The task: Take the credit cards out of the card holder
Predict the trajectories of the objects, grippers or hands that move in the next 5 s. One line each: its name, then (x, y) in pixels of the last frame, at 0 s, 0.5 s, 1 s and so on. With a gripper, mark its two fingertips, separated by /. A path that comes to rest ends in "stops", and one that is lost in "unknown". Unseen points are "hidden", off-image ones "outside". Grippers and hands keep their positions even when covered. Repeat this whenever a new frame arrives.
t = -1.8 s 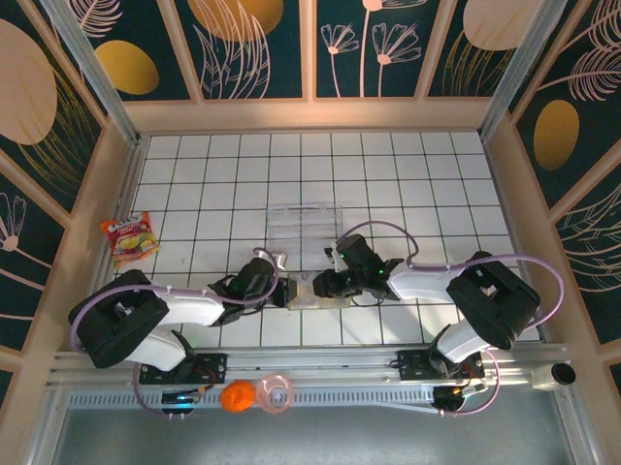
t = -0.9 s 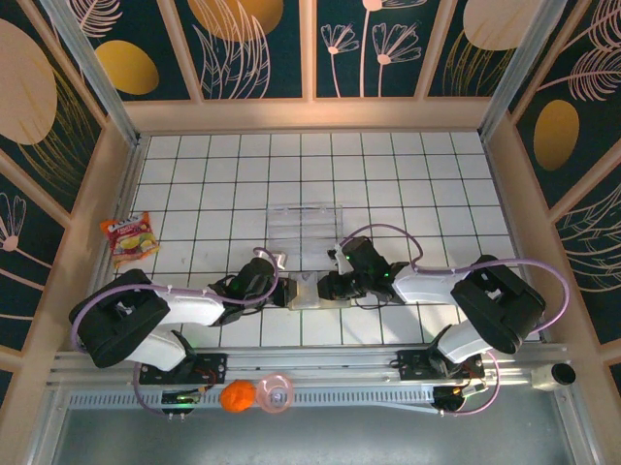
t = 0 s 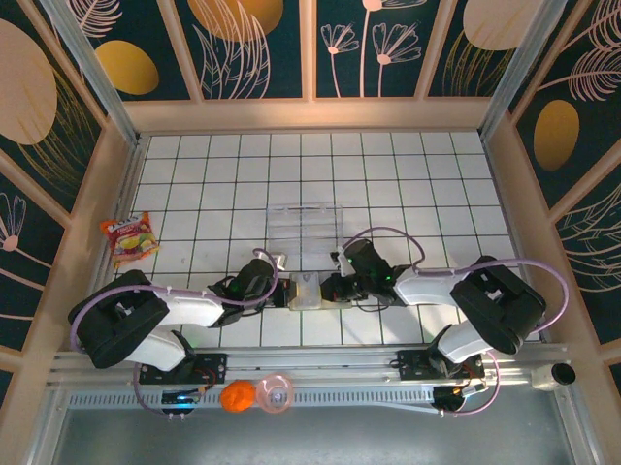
white patterned credit card: (309, 290) (313, 290) (313, 290) (313, 290) (313, 290) (318, 290) (321, 290) (321, 290) (320, 290) (317, 290) (315, 290)
robot's right gripper: (318, 289)/(318, 289) (327, 290)/(327, 290) (323, 286)/(329, 285) (317, 284)/(323, 283) (317, 282)/(320, 282) (323, 283)/(323, 283) (330, 283)/(330, 283) (327, 285)/(333, 285) (330, 283)/(330, 283) (329, 277)/(333, 277) (326, 281)/(332, 281)

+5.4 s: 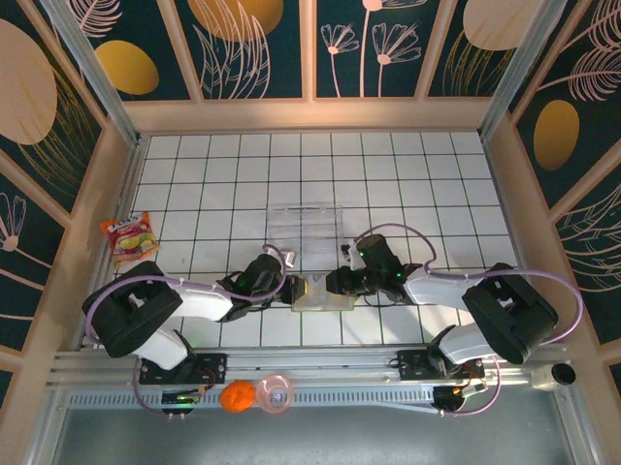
white patterned credit card: (317, 290) (321, 290) (326, 290) (333, 290) (334, 284) (334, 277) (332, 270) (324, 264) (316, 258) (315, 246) (332, 220)
robot's left gripper: (306, 281)/(306, 281) (306, 281)/(306, 281) (306, 282)/(306, 282) (304, 282)/(304, 282) (306, 282)/(306, 282) (305, 282)/(306, 282) (295, 257)/(303, 259) (298, 257)/(302, 259) (299, 257)/(299, 257) (306, 246)/(306, 247) (326, 221)/(326, 221)
robot's right gripper: (322, 281)/(327, 281) (324, 281)/(324, 281) (336, 281)/(336, 281) (341, 282)/(341, 282) (331, 280)/(337, 280) (332, 280)/(332, 280) (334, 257)/(334, 257) (316, 249)/(316, 249) (311, 248)/(311, 248) (340, 237)/(345, 233) (374, 229)/(380, 228)

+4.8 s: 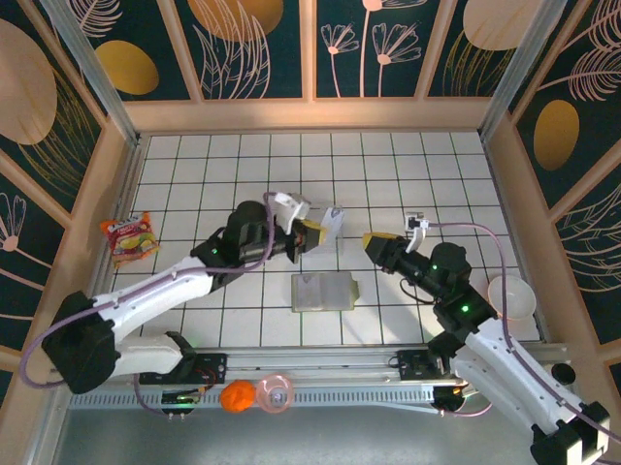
white patterned credit card: (330, 226) (335, 212) (326, 215) (326, 220) (326, 225) (326, 231) stops
robot's left gripper: (323, 225)/(323, 225) (333, 214)/(333, 214) (320, 218)/(321, 219) (319, 223)/(319, 223) (321, 225)/(321, 225) (322, 222)/(323, 227) (325, 188)/(328, 195) (262, 182)/(294, 195) (249, 237)/(270, 236) (246, 246)/(267, 243) (262, 260)/(277, 258)
robot's right gripper: (365, 231)/(371, 229) (380, 233)/(386, 233) (382, 234)/(388, 234) (383, 234)/(389, 235) (383, 234)/(388, 235) (382, 233)/(388, 234) (374, 237)/(384, 237) (333, 278)/(346, 274) (300, 284)/(313, 275) (297, 287)/(305, 281) (305, 283)/(305, 283)

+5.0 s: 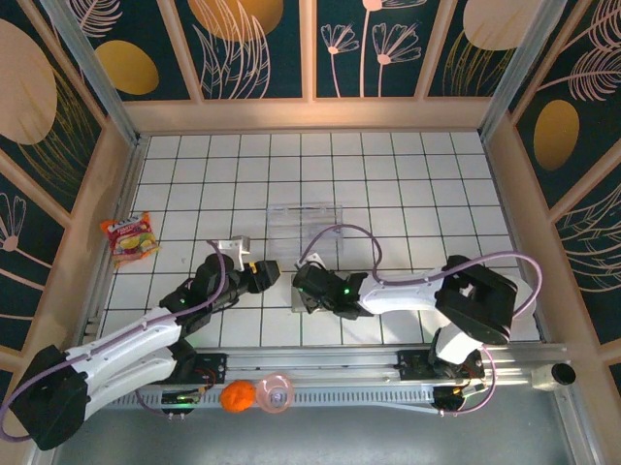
robot's left gripper: (263, 261)/(277, 259) (250, 258)/(271, 254) (256, 265)/(272, 262) (282, 276)/(282, 276) (300, 282)/(300, 282) (336, 285)/(336, 285) (310, 262)/(317, 263) (285, 284)/(296, 284) (284, 277)/(292, 278) (284, 276)/(296, 277) (286, 284)/(295, 284)
robot's right gripper: (306, 282)/(306, 282) (295, 288)/(307, 279) (301, 286)/(302, 285) (305, 284)/(305, 284) (300, 283)/(310, 278) (334, 269)/(346, 266) (332, 273)/(338, 272) (326, 289)/(330, 288) (327, 292)/(334, 291) (304, 280)/(316, 277) (304, 281)/(313, 278)

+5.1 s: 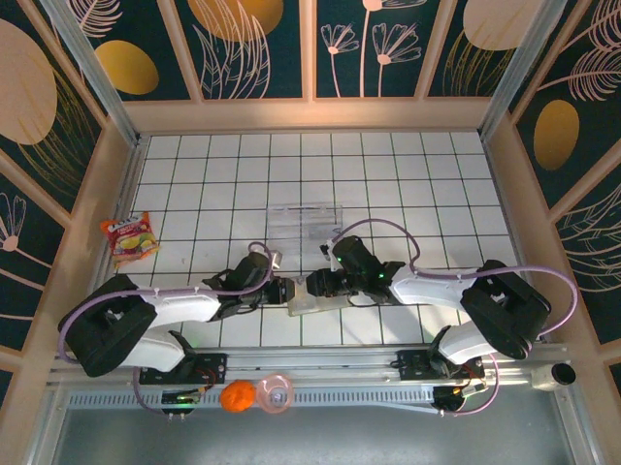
robot's right gripper: (304, 281)/(313, 278) (308, 280)/(316, 279) (311, 277)/(319, 276) (309, 277)/(317, 276) (309, 278)/(317, 277) (306, 281)/(314, 280) (305, 281)/(312, 281) (298, 284)/(305, 282) (297, 276)/(307, 274) (306, 287)/(314, 285) (308, 293)/(316, 291)

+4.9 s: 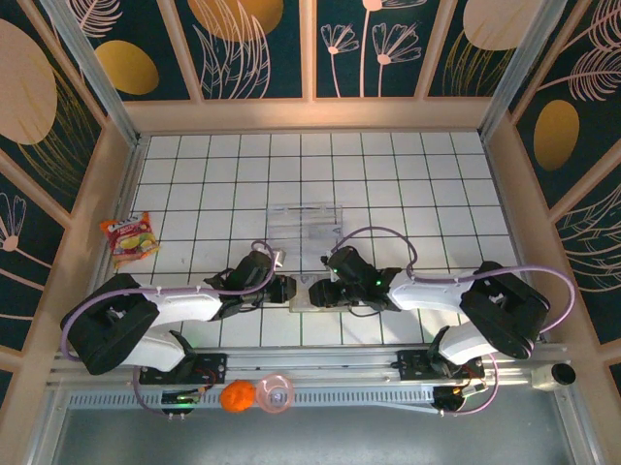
robot's left gripper: (291, 282)/(297, 282) (292, 282)/(296, 282) (290, 279)/(291, 279) (297, 280)/(297, 280) (298, 281)/(298, 281) (298, 281)/(298, 281) (298, 282)/(298, 282) (298, 282)/(298, 282) (294, 280)/(305, 281) (300, 284)/(310, 286) (296, 282)/(310, 285)
robot's right gripper: (308, 292)/(316, 290) (306, 293)/(313, 292) (308, 290)/(312, 289) (313, 286)/(317, 285) (313, 287)/(317, 287) (314, 286)/(318, 285) (308, 287)/(313, 286) (314, 286)/(314, 286) (322, 285)/(324, 285) stops

